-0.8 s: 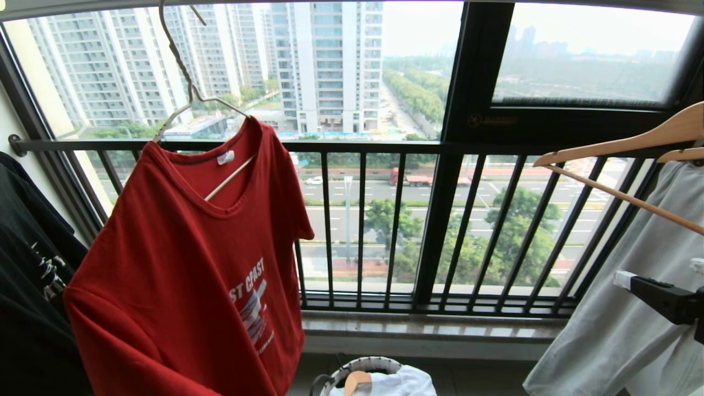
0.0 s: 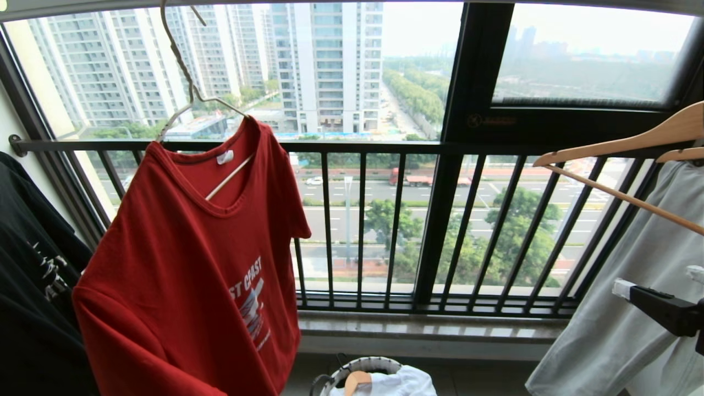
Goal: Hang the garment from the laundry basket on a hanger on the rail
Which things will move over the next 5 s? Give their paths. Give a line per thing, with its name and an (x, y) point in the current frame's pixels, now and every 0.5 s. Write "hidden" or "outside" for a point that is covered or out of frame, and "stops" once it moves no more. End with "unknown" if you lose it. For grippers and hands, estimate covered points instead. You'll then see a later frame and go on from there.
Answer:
robot's right gripper: (677, 285) (689, 280) (698, 276) outside outside stops

